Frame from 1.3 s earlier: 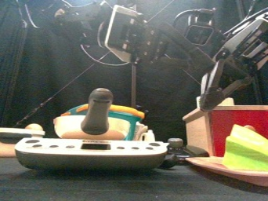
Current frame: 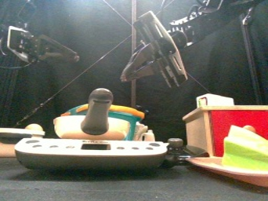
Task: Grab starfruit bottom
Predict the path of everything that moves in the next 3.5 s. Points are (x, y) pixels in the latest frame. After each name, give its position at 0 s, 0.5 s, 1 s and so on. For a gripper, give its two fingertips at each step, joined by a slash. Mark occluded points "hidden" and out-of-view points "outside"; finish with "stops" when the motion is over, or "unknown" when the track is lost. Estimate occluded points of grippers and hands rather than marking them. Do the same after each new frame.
cream pan with gray handle: (93, 121) (93, 121) (93, 121) (93, 121) (100, 119) (106, 117) (111, 120) (115, 126)
left gripper: (78, 57)/(77, 60) (73, 60)/(72, 63) (71, 65)/(70, 68) stops
right gripper: (121, 79)/(124, 81) (105, 80)/(108, 82) (97, 95)/(111, 104) (82, 108)/(116, 120) (81, 112)/(112, 122) (80, 116)/(109, 124) (76, 117)/(106, 124) (71, 115)/(103, 121)

